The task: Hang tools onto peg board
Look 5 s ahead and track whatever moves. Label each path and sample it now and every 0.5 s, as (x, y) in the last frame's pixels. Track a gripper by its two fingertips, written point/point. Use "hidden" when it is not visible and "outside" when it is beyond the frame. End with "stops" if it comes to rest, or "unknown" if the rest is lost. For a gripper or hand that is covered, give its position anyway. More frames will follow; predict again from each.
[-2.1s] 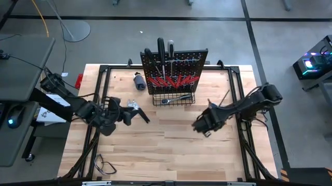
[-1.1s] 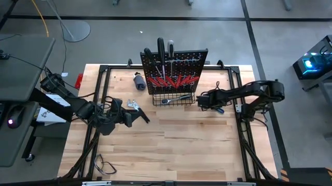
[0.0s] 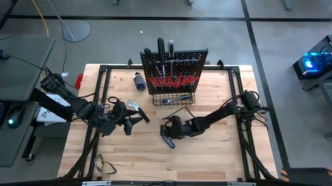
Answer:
robot's left gripper: (138, 113)/(142, 118) (157, 133)/(157, 134) (166, 142)/(166, 142) (169, 140)/(169, 140) (164, 142)/(164, 142) (170, 137)/(170, 137) (169, 142)/(169, 142) (165, 142)/(165, 142) (164, 143)/(164, 143) (167, 138)/(167, 138) (168, 140)/(168, 140)
robot's right gripper: (163, 133)/(163, 133) (193, 116)/(193, 116) (203, 117)/(203, 117) (204, 120)/(204, 120) (204, 119)/(204, 119) (204, 119)/(204, 119) (205, 118)/(205, 118) (206, 119)/(206, 119) (197, 130)/(198, 130) (194, 134)/(197, 133) (194, 134)/(198, 133)

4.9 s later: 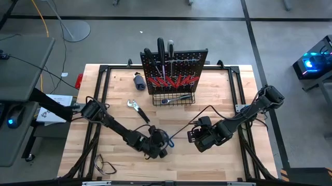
robot's right gripper: (194, 134)/(198, 133) (194, 134)/(198, 133) (192, 139)/(195, 138) (187, 126)/(191, 126) (189, 126)/(192, 126) (189, 127)/(192, 127) (189, 127)/(193, 127) (188, 126)/(192, 127) (191, 129)/(191, 125) (189, 129)/(187, 126) (188, 128)/(188, 128)

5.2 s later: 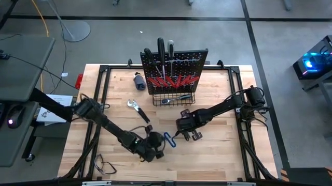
blue T-handle hex key: (175, 135) (173, 134) (173, 134) (173, 134) (172, 134) (172, 134) (171, 134) (170, 134) (169, 130) (162, 122) (155, 88)
robot's left gripper: (166, 139)/(166, 139) (172, 136)/(172, 136) (166, 137)/(166, 137) (168, 141)/(168, 141) (165, 141)/(165, 141) (164, 142)/(164, 142) (163, 142)/(163, 142) (163, 141)/(163, 141) (160, 129)/(160, 129) (138, 109)/(138, 109) (124, 82)/(122, 81)
robot's right gripper: (189, 127)/(189, 127) (186, 126)/(186, 126) (186, 125)/(186, 125) (186, 125)/(186, 125) (186, 126)/(186, 125) (185, 130)/(184, 123) (183, 126)/(182, 121) (183, 129)/(183, 129) (182, 128)/(182, 128) (177, 128)/(177, 128) (176, 99)/(176, 99)

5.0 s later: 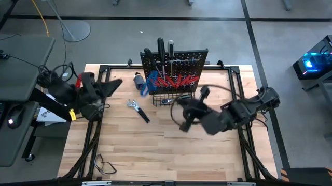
blue T-handle hex key: (156, 88) (150, 77) (145, 66) (144, 69) (142, 70) (134, 69) (132, 78) (148, 86) (162, 93) (163, 93) (169, 93)
robot's left gripper: (124, 83)/(122, 82) (134, 73)/(130, 73) (138, 64)/(134, 65) (139, 63)/(136, 64) (140, 65)/(140, 66) (132, 60)/(132, 60) (135, 74)/(135, 75) (162, 90)/(162, 91) (165, 90)/(165, 90) (166, 88)/(166, 89) (164, 88)/(165, 93)
robot's right gripper: (176, 102)/(176, 102) (170, 78)/(170, 78) (162, 81)/(162, 81) (161, 84)/(161, 84) (161, 86)/(161, 86) (162, 88)/(165, 84) (179, 92)/(186, 83) (164, 110)/(167, 101) (161, 104)/(164, 96) (160, 99)/(160, 98) (164, 99)/(165, 99)

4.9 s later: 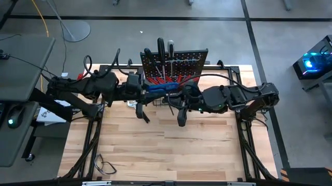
blue T-handle hex key: (166, 94) (192, 89) (204, 79) (198, 69) (195, 67) (191, 65) stops
robot's left gripper: (165, 88)/(165, 92) (148, 88)/(149, 93) (143, 89)/(144, 92) (143, 87)/(144, 90) (142, 86)/(143, 89) (142, 84)/(143, 88) (142, 84)/(143, 88) (142, 84)/(143, 88) (137, 83)/(138, 87) (137, 108)/(138, 113) (143, 114)/(140, 120)
robot's right gripper: (163, 99)/(163, 99) (192, 90)/(192, 90) (200, 87)/(200, 87) (188, 75)/(188, 75) (189, 70)/(189, 70) (186, 67)/(186, 67) (187, 65)/(187, 65) (186, 67)/(190, 63) (195, 69)/(199, 65) (203, 74)/(206, 70) (200, 83)/(202, 80)

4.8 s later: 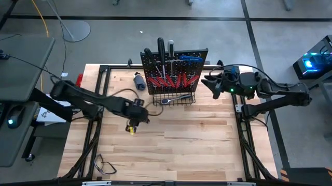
adjustable wrench with black handle: (139, 111) (137, 112) (136, 113) (136, 120) (138, 127) (139, 127) (138, 128) (137, 128) (137, 129) (137, 129) (141, 129)
robot's left gripper: (142, 115)/(141, 121) (144, 110)/(141, 116) (140, 116)/(138, 118) (141, 122)/(140, 125) (153, 126)/(153, 126) (130, 126)/(130, 127) (125, 124)/(127, 130) (127, 126)/(130, 132) (126, 128)/(129, 133) (129, 129)/(130, 131) (134, 131)/(134, 131)
robot's right gripper: (201, 79)/(204, 76) (200, 84)/(203, 81) (200, 85)/(203, 81) (200, 85)/(202, 81) (200, 85)/(203, 82) (196, 90)/(198, 86) (189, 98)/(192, 93) stops

